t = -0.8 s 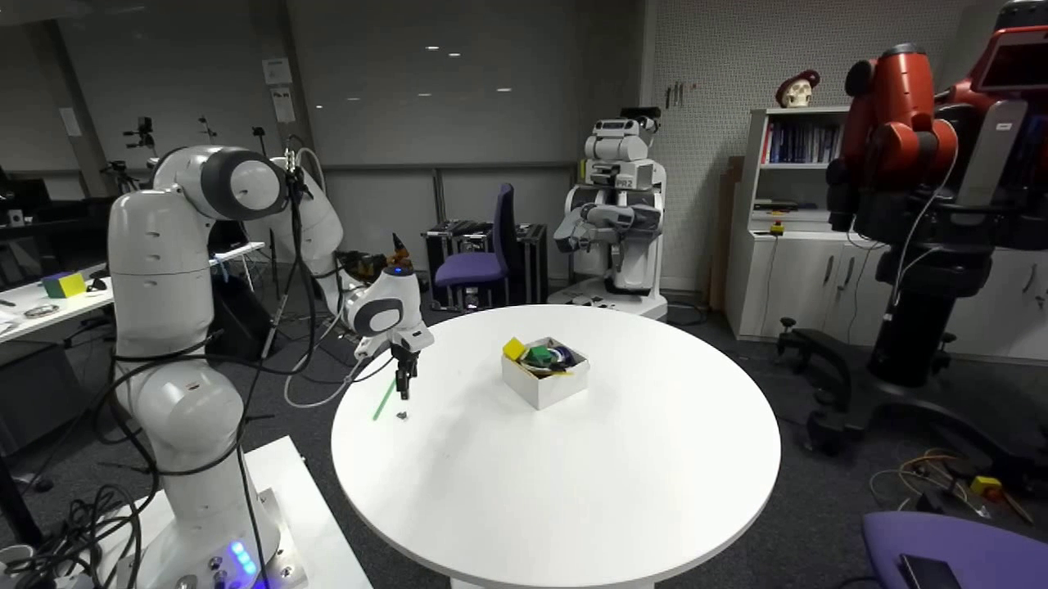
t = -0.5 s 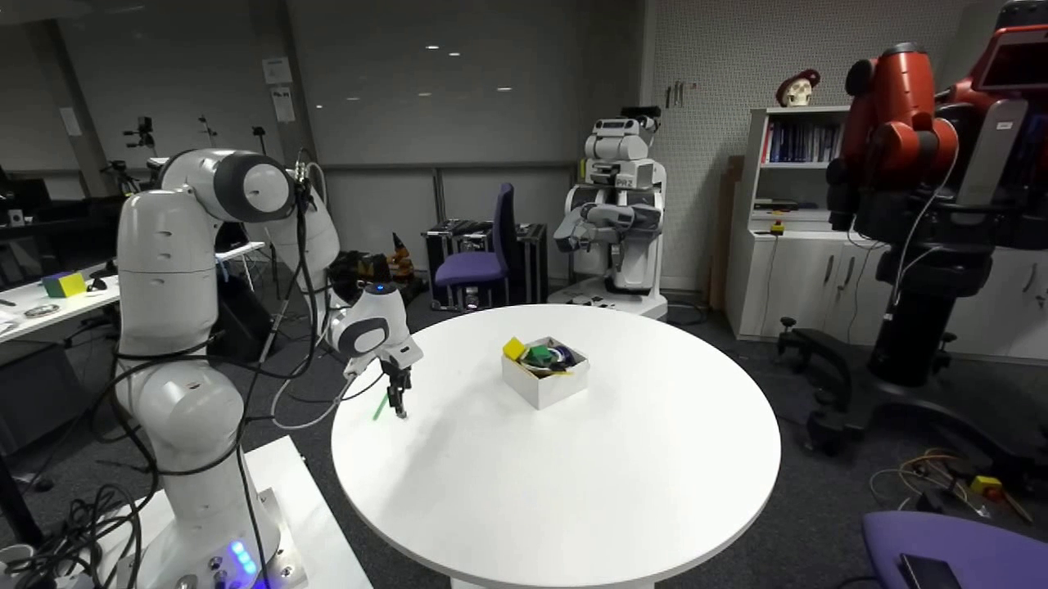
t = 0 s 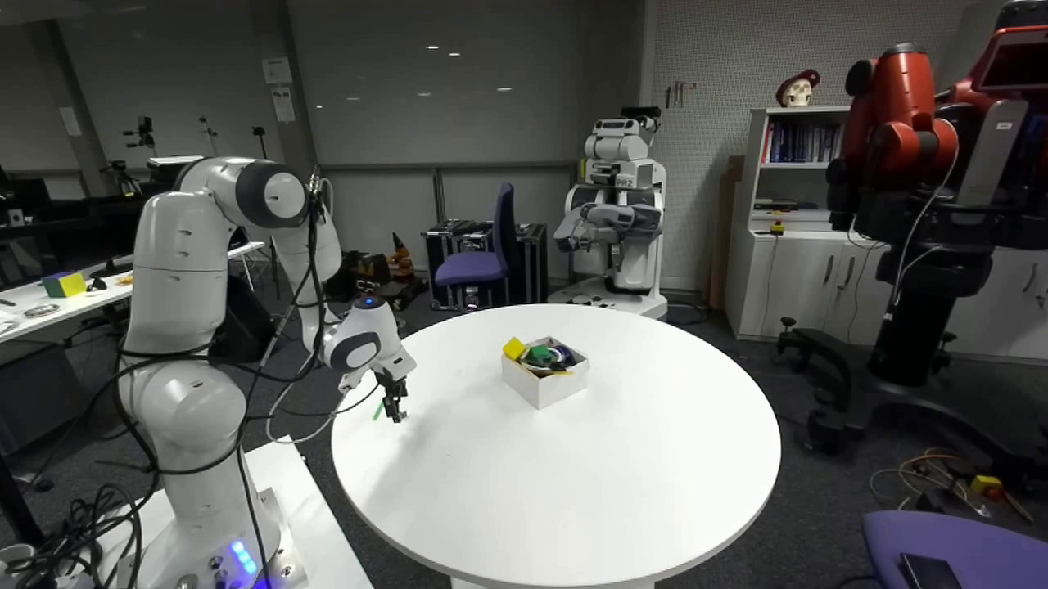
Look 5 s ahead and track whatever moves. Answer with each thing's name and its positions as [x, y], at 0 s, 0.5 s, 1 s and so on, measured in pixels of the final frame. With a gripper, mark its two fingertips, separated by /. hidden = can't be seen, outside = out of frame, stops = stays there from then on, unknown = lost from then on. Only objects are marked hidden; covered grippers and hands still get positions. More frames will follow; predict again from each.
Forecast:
small dark gray object: [401, 416] [401, 416] [402, 416] [403, 416] [407, 412] [413, 406] [429, 394] [461, 370] [493, 346] [517, 337] [528, 340]
gripper: [399, 420]/[404, 396] [401, 424]/[405, 400] [403, 425]/[407, 402] [407, 423]/[409, 406] [409, 414]/[410, 410] [413, 410]/[414, 409] [431, 395]/[431, 394] [465, 372]/[465, 372] [498, 345]/[499, 344] [520, 340]/[521, 339] [531, 342]/[532, 341]

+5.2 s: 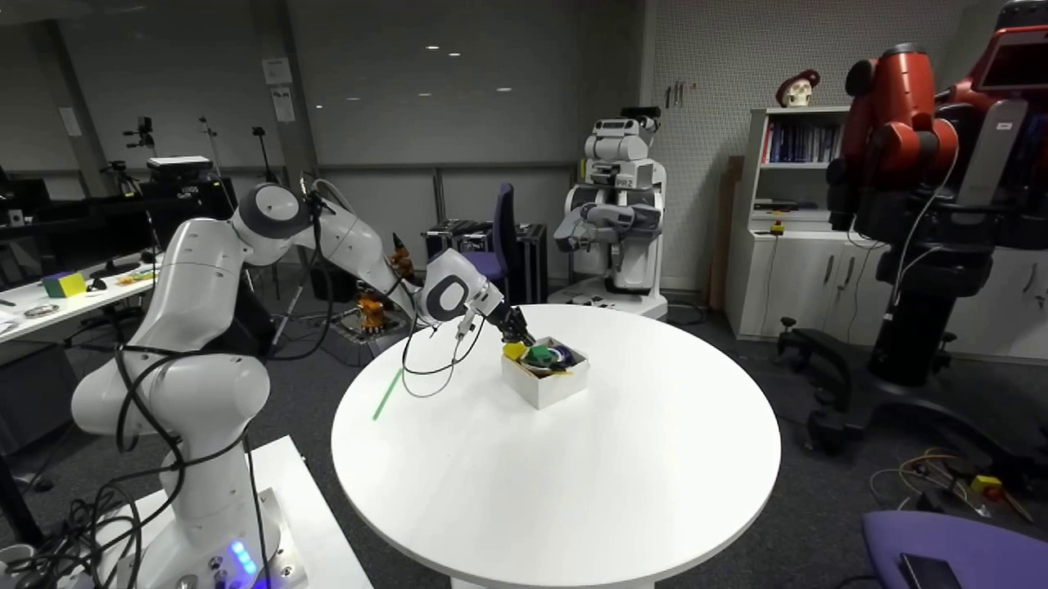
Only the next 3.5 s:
gripper: [533, 344]/[534, 342] [533, 349]/[535, 338] [528, 354]/[534, 332] [507, 351]/[513, 333] [475, 352]/[479, 340] [451, 358]/[449, 348] [432, 363]/[425, 352] [429, 363]/[420, 353]

